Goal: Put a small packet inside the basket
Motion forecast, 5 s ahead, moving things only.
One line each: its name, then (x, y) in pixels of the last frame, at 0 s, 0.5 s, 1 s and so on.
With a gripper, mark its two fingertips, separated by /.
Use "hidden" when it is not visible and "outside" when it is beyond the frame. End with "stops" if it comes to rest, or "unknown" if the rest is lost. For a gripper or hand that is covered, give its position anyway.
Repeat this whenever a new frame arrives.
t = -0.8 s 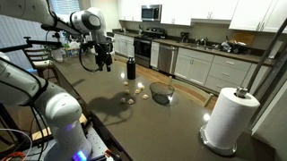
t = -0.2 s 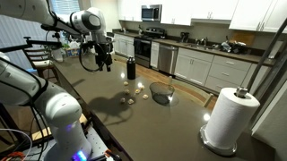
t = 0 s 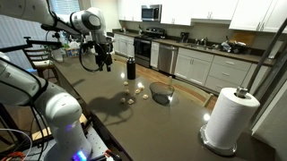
gripper: (109, 71)/(102, 71) (113, 71)/(106, 70) (120, 72)/(112, 70) (127, 80)/(119, 76) (127, 89)/(120, 84) (126, 95)/(120, 89) (131, 99)/(125, 93) (136, 102)/(130, 96) (136, 104)/(130, 97) (135, 105)/(130, 100) (134, 104)/(132, 102)

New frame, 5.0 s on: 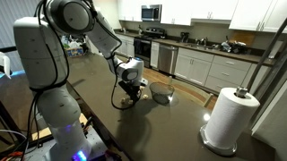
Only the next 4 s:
small cream-colored packet: (131, 102) (130, 101) (126, 93) (133, 82) (141, 72) (148, 71) (153, 77) (160, 90) (164, 100)
gripper: (134, 104)/(132, 102) (133, 103)/(131, 101) (128, 95)/(126, 94) (132, 81)/(131, 80) (142, 73)/(141, 72) (150, 72)/(148, 72) (153, 75)/(152, 73) (155, 75)/(151, 72) (152, 73)/(147, 70)

